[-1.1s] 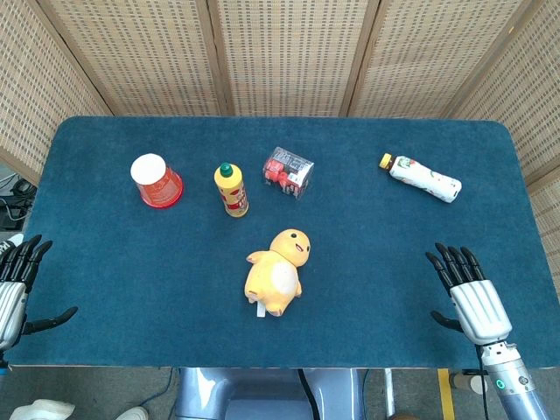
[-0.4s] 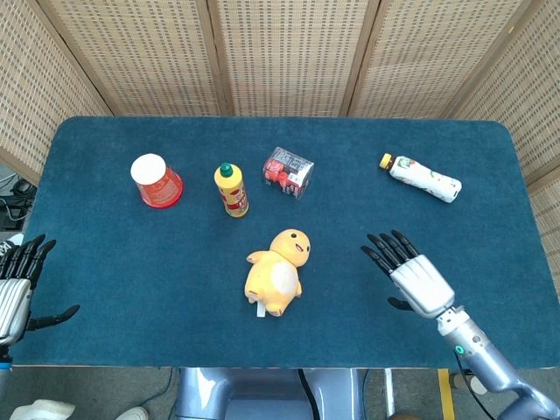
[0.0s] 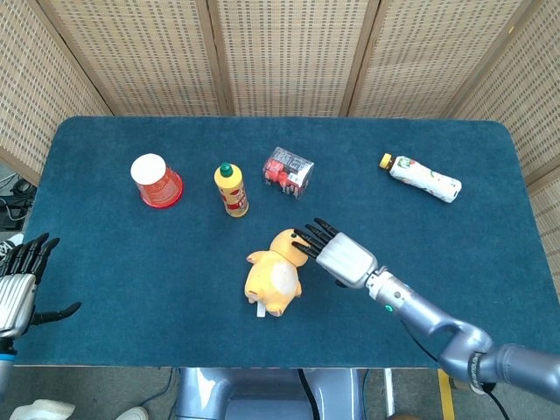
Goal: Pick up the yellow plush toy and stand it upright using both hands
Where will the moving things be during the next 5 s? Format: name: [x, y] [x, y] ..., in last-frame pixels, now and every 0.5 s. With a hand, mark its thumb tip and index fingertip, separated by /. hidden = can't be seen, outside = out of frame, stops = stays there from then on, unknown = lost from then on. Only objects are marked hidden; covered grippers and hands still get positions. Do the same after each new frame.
yellow plush toy: [277, 272] [277, 272] [276, 270] [263, 265] [239, 258] [223, 253] [226, 251] [230, 253] [231, 252] [233, 244] [226, 233]
left robot hand: [81, 304]/[59, 239] [80, 299]/[59, 236] [85, 300]/[66, 237] [111, 298]/[99, 234] [146, 282]/[146, 220] [180, 265]/[189, 213] [208, 270]/[218, 233] [216, 278]/[229, 245] [223, 287]/[234, 243] [229, 276]/[235, 239] [225, 267]/[230, 226]
right robot hand: [336, 283]/[292, 243] [292, 267]/[261, 239] [288, 259]/[272, 244] [271, 260]/[253, 246] [240, 259]/[222, 251] [224, 253]/[204, 246] [223, 252]/[202, 244] [224, 251]/[204, 244] [225, 251]/[205, 244] [220, 256]/[178, 226] [298, 222]/[267, 184]

